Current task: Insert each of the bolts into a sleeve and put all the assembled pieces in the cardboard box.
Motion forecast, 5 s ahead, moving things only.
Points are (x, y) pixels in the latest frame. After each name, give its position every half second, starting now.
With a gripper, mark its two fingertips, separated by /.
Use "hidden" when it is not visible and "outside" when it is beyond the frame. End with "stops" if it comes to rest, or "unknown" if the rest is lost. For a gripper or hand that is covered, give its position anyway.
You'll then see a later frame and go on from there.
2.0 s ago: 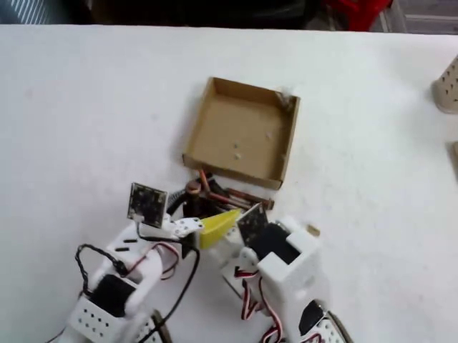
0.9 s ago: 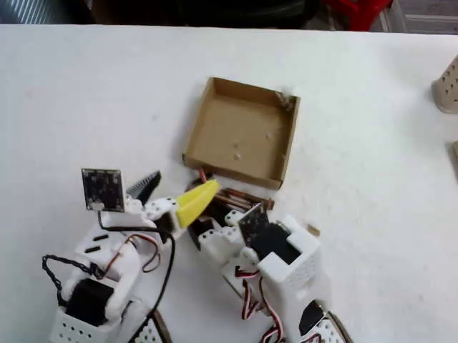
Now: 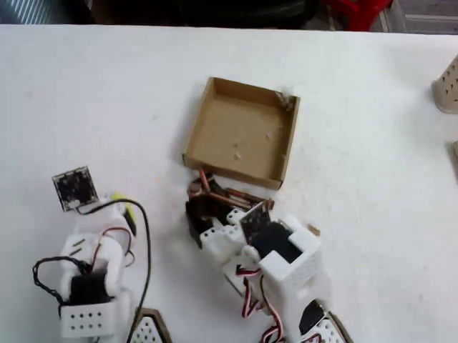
copper bolt: (196, 198) (209, 183) (224, 167) (242, 142) (261, 122) (259, 134) (257, 145) (257, 153) (260, 155) (253, 155) (247, 154)
black sleeve: (196, 199) (209, 183) (224, 164) (242, 136) (262, 112) hidden hidden hidden hidden hidden (246, 149)
left gripper: (107, 194)/(114, 193) (112, 212)/(123, 213) (114, 223)/(129, 225) stops
right gripper: (188, 204)/(202, 197) (202, 187)/(215, 181) (216, 167)/(230, 163) (234, 139)/(249, 136) (254, 119)/(270, 117) (253, 130)/(268, 128) (251, 141)/(266, 139) (251, 148)/(268, 145) (252, 148)/(273, 145) (237, 169)/(256, 161) (217, 211)/(226, 193)

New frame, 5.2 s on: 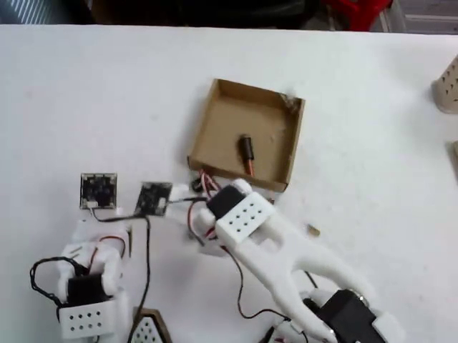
left gripper: (112, 224)/(125, 227) (112, 224)/(125, 227) (112, 224)/(125, 227) (113, 224)/(126, 227) (113, 224)/(126, 227) (113, 224)/(126, 227) (116, 223)/(129, 225) (132, 215)/(142, 220) (148, 208)/(155, 214) (188, 226)/(190, 234) (215, 224)/(214, 239)
right gripper: (210, 230)/(214, 207) (205, 237)/(205, 214) (203, 237)/(203, 215) (203, 235)/(201, 221) (207, 230)/(208, 217) (239, 211)/(248, 201) (297, 201)/(312, 199) (329, 215)/(342, 216) (360, 229)/(373, 234) stops

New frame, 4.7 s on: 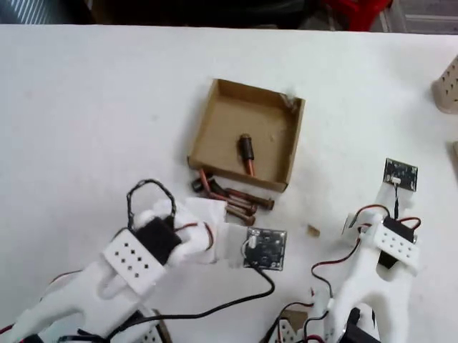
copper bolt: (233, 212) hidden hidden hidden hidden hidden hidden hidden hidden (165, 171) hidden
copper bolt: (233, 202) hidden hidden hidden hidden hidden hidden hidden (240, 192) stops
left gripper: (204, 233)/(204, 242) (223, 218)/(220, 238) (235, 207)/(233, 239) (239, 202)/(239, 234) (238, 197)/(239, 226) (238, 198)/(237, 221) (240, 200)/(240, 213) (240, 183)/(245, 192) (213, 156)/(223, 164) (165, 163)/(177, 166) (118, 186)/(130, 188)
right gripper: (359, 229)/(372, 234) (359, 230)/(372, 234) (359, 230)/(371, 234) (359, 230)/(371, 234) (359, 230)/(371, 234) (359, 230)/(371, 234) (359, 230)/(371, 234) (359, 230)/(371, 234) (358, 229)/(371, 234) (356, 228)/(369, 232) (333, 213)/(346, 215)

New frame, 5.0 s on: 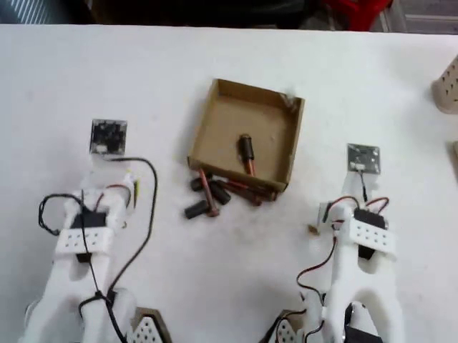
black sleeve: hidden (298, 179) (249, 147) (217, 128) (199, 132) (206, 161) (208, 181) stops
copper bolt: hidden hidden hidden hidden hidden hidden hidden hidden (134, 144) (148, 142) (161, 141)
left gripper: (118, 186)/(130, 188) (106, 191)/(117, 190) (106, 191)/(117, 190) (106, 191)/(117, 190) (106, 191)/(117, 190) (106, 191)/(117, 190) (106, 191)/(117, 190) (116, 167)/(128, 167) (129, 137)/(141, 137) (143, 129)/(156, 127) (154, 129)/(169, 126)
right gripper: (333, 213)/(346, 215) (291, 183)/(306, 181) (241, 148)/(257, 144) (209, 128)/(225, 123) (191, 131)/(207, 125) (198, 160)/(214, 153) (201, 181)/(216, 174) stops

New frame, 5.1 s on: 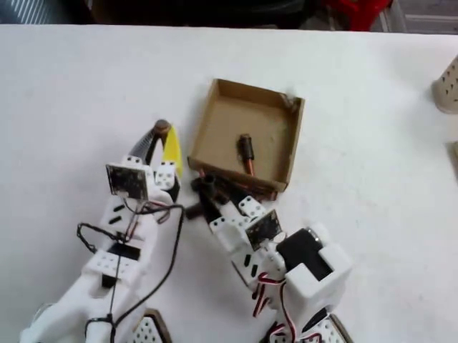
copper bolt: (164, 141) (180, 143) (197, 156) (200, 161) (200, 156) (201, 149) (202, 147) (203, 155) (204, 165) (206, 177) (211, 184)
left gripper: (157, 129)/(172, 126) (172, 132)/(189, 130) (190, 146)/(207, 143) (193, 150)/(210, 147) (193, 145)/(210, 141) (194, 137)/(212, 134) (195, 136)/(213, 133) (196, 145)/(213, 142) (197, 155)/(214, 152) (199, 168)/(216, 164) (199, 173)/(235, 182)

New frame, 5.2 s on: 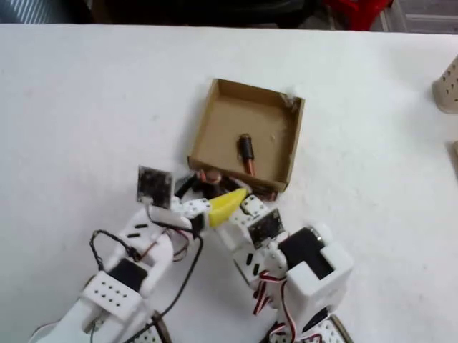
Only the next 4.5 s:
black sleeve: (213, 187) hidden (213, 186) (213, 186) (220, 184) (233, 176) (249, 157) (257, 130) (255, 116) hidden
copper bolt: (213, 186) (213, 186) (213, 186) (213, 186) (220, 184) (233, 176) (249, 160) (256, 136) (257, 125) (260, 131)
left gripper: (198, 174)/(247, 190) (175, 164)/(228, 175) (170, 144)/(215, 146) (153, 149)/(157, 149) (147, 184)/(155, 186) (143, 208)/(152, 210) (138, 228)/(146, 230) (138, 235)/(146, 238) stops
right gripper: (205, 185)/(220, 179) (205, 185)/(220, 179) (205, 185)/(220, 179) (205, 185)/(220, 179) (213, 184)/(228, 178) (225, 172)/(241, 168) (242, 153)/(258, 151) (249, 129)/(264, 126) (248, 118)/(263, 115) (252, 127)/(267, 124)

